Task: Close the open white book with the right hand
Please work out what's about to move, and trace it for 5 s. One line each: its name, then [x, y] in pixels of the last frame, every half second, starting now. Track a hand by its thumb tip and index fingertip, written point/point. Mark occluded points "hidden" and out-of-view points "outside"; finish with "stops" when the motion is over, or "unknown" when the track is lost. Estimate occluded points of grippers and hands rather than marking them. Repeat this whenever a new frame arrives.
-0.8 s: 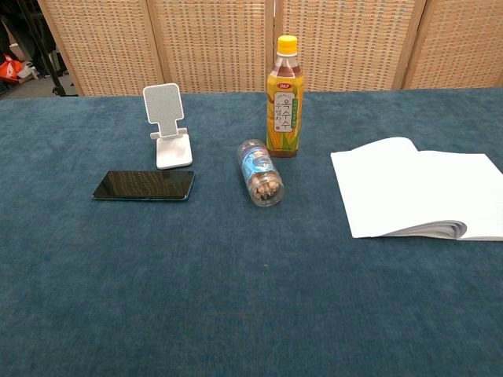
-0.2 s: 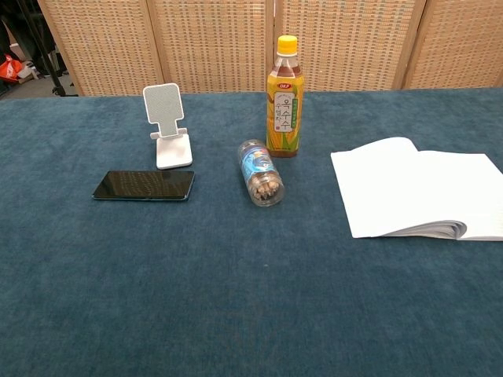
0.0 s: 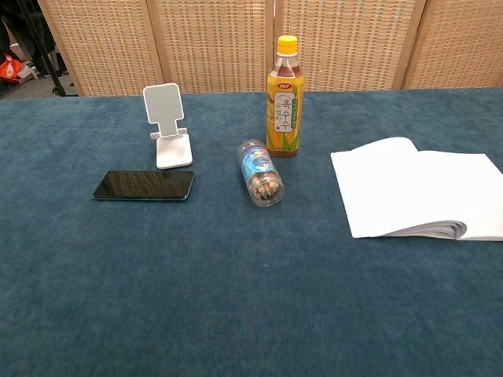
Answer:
right robot hand: outside [501, 216]/[483, 115] [445, 229]/[427, 137] [408, 236]/[391, 150] [402, 235]/[388, 151] [400, 237]/[387, 154] [402, 237]/[390, 156] [402, 240]/[391, 160] [400, 240]/[390, 161] [397, 236]/[392, 158] [403, 225]/[398, 156]

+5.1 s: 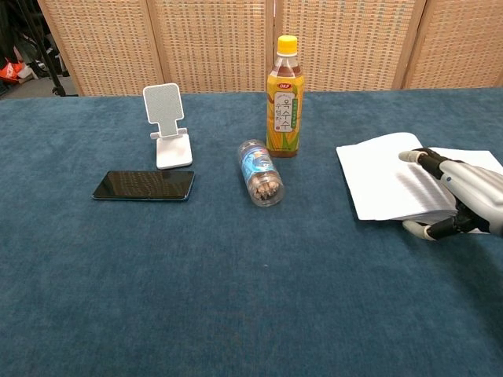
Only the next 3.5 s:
white book with yellow spine: [431, 183] [435, 178] [444, 169] [455, 164] [464, 159] [476, 160] [479, 169] [481, 177]
right robot hand: [404, 223]/[399, 156] [411, 216]/[409, 150] [425, 198]/[430, 135] [443, 183]/[450, 122] [466, 173]/[476, 115] [491, 167]/[501, 112] outside outside

